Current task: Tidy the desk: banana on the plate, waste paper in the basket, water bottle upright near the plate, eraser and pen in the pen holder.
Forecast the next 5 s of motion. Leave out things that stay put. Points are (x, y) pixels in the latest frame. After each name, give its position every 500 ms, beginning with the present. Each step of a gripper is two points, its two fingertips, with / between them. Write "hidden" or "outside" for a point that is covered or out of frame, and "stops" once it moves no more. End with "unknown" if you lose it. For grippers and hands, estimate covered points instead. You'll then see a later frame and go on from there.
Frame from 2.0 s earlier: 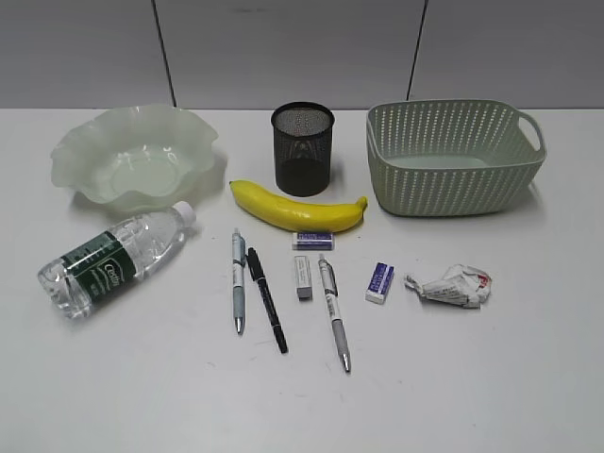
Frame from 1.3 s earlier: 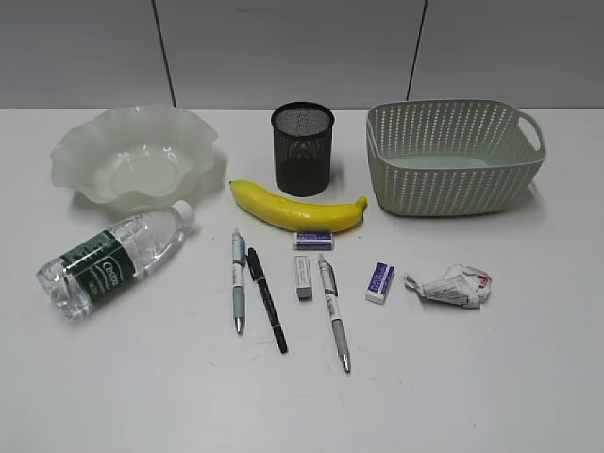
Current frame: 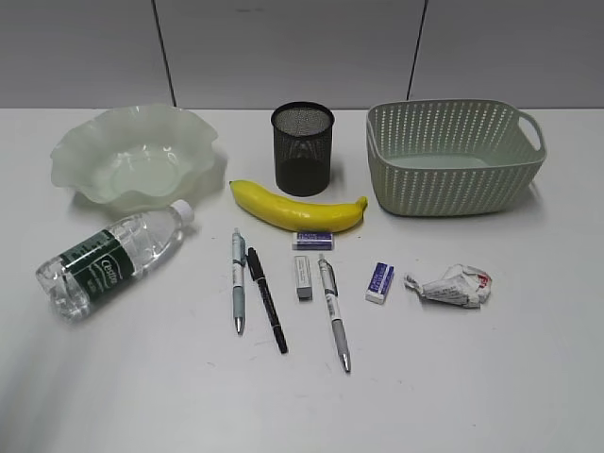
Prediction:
robot's left gripper: outside (98, 49)/(121, 50) (239, 104)/(263, 120) (227, 113)/(246, 135) (219, 127)/(252, 117) (240, 193)/(272, 169) (252, 194)/(279, 167) (247, 211)/(273, 185) (251, 214)/(275, 188) (257, 211)/(274, 192) (254, 201)/(272, 182)

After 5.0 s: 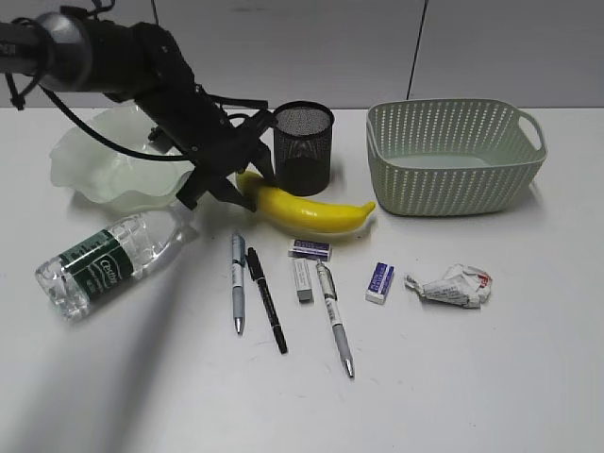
yellow banana: (303, 210) (281, 156) (150, 109) (126, 122) (126, 147) (125, 165) stops
robot's left gripper: (254, 201)/(272, 182) (223, 139)/(245, 119) (72, 79)/(96, 60) (69, 113)/(89, 95) (76, 128)/(109, 97) (10, 42)/(53, 25) outside outside stops
robot's right gripper: outside outside outside outside outside outside outside outside outside outside (460, 271)/(479, 227)

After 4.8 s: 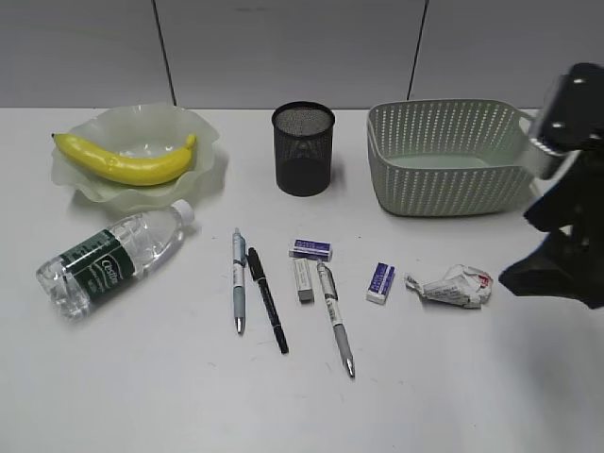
crumpled waste paper: (452, 287) (453, 287) (452, 248) (445, 114) (443, 118) (423, 155) (415, 168) stops
robot's left gripper: outside outside outside outside outside outside outside outside outside (82, 203)/(118, 221) (125, 211)/(160, 232)
robot's right gripper: (514, 282)/(536, 226) (436, 282)/(454, 245) (450, 292)/(451, 288) (451, 89)/(455, 85) (425, 122)/(465, 104) (492, 128)/(538, 115) outside outside stops

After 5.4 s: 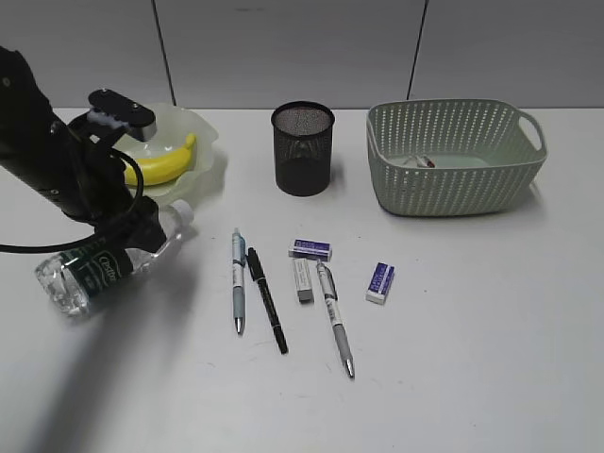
water bottle with green label: (114, 259) (115, 265) (115, 276) (107, 265) (87, 193) (66, 103) (89, 68) (111, 146) (128, 191) (140, 195) (146, 201)
robot's left gripper: (124, 221)/(157, 243) (129, 233)/(161, 256) (132, 251)/(158, 273) (132, 245)/(162, 264) (64, 189)/(111, 198) (48, 84)/(97, 80) (68, 30)/(116, 27) (82, 143)/(127, 147) (137, 164)/(177, 170) (139, 180)/(176, 186) (139, 180)/(177, 185)

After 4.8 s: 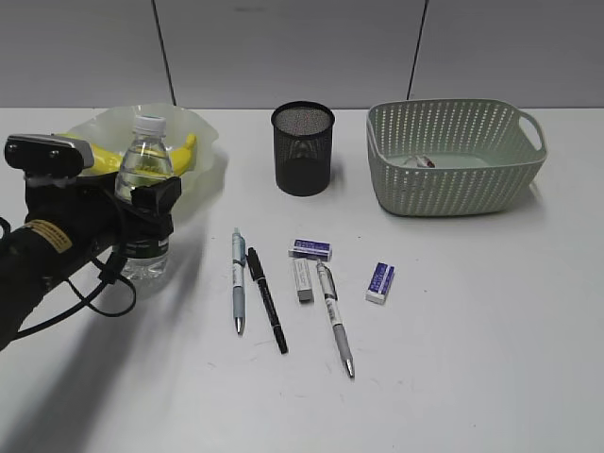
water bottle with green label: (145, 200) (147, 201) (148, 202) (148, 203) (148, 203) (147, 204) (144, 209) (144, 206) (152, 196) (159, 197) (156, 210)
robot's left gripper: (139, 180)/(176, 185) (139, 180)/(177, 186) (142, 182)/(179, 189) (143, 182)/(180, 189) (143, 182)/(181, 189) (143, 182)/(181, 189) (143, 182)/(181, 189) (134, 190)/(174, 198) (148, 159)/(187, 168) (154, 176)/(192, 185) (150, 203)/(193, 215)

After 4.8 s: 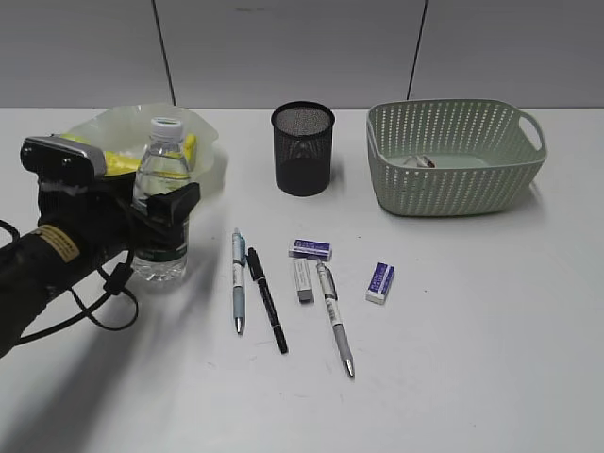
water bottle with green label: (162, 202) (147, 223) (143, 227) stops
white and grey pen: (335, 319) (335, 319) (335, 319) (335, 319) (335, 319) (335, 319) (335, 319) (335, 319) (335, 319) (331, 295) (311, 172)
light blue pen: (239, 281) (239, 281) (239, 281) (239, 281) (239, 281) (239, 281) (239, 281) (239, 281) (239, 281) (236, 282) (223, 285)
robot's left gripper: (156, 184)/(195, 194) (142, 212)/(185, 225) (95, 138)/(146, 153) outside outside stops
robot's right gripper: outside outside outside outside outside outside (479, 207)/(502, 193) (329, 258)/(354, 249) (320, 303)/(344, 295) (328, 318)/(339, 313) (308, 142)/(318, 139)

